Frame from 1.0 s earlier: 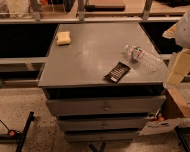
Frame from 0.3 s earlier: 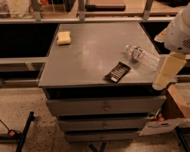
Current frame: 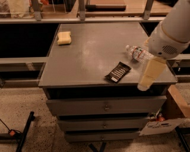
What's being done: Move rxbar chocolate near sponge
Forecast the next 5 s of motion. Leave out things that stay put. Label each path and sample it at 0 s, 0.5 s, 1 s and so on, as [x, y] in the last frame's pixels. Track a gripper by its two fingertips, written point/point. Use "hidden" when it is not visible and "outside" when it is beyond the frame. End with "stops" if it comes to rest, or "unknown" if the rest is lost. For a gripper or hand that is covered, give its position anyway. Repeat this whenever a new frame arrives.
black rxbar chocolate bar: [118, 72] [118, 72] [118, 72] [118, 72] [117, 72] [115, 73] [115, 73] [114, 73] [113, 74] [111, 71] [108, 68]
robot gripper: [142, 88]/[144, 44] [124, 90]/[130, 51] [112, 89]/[121, 55] [110, 89]/[120, 58] [109, 88]/[119, 61] [109, 86]/[116, 65] [110, 85]/[116, 67] [110, 84]/[115, 69] [110, 82]/[113, 72] [109, 79]/[111, 70] [106, 76]/[108, 67]

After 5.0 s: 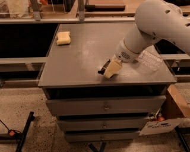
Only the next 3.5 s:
black rxbar chocolate bar: [108, 68] [102, 59] [92, 53] [83, 46] [75, 42] [72, 41] [73, 43] [75, 45]
robot gripper: [106, 76]/[108, 67] [99, 67]/[102, 58] [90, 60]/[92, 52] [80, 53]/[82, 45] [73, 49]/[75, 42] [68, 47]/[70, 39] [66, 49]/[70, 38] [64, 50]/[70, 37]

